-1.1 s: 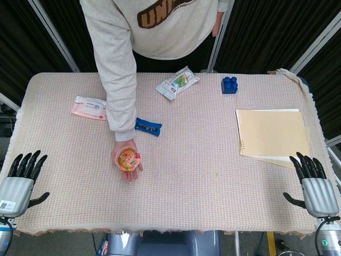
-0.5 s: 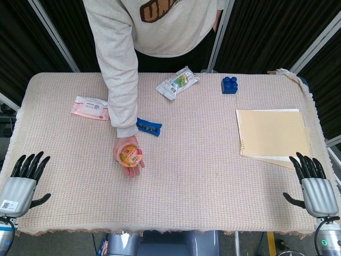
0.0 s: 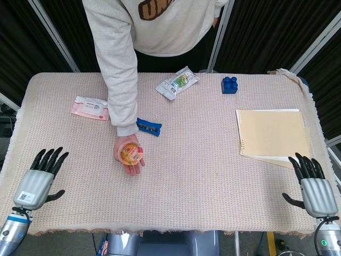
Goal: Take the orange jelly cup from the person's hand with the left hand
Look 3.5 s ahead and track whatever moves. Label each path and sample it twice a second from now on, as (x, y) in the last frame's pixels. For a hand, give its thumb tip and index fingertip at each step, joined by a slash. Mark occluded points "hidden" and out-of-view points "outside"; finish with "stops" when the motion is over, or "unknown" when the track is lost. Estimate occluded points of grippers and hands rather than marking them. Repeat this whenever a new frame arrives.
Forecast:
orange jelly cup: (130, 153) (131, 152) (130, 152) (130, 152) (130, 154) (121, 159) (86, 169) (84, 175)
left robot hand: (64, 191)/(68, 153) (98, 177)/(106, 142) (128, 169)/(137, 137) (135, 166)/(142, 137) (136, 165)/(141, 143) (130, 168)/(133, 149) (93, 179)/(96, 161) (89, 184)/(94, 166)

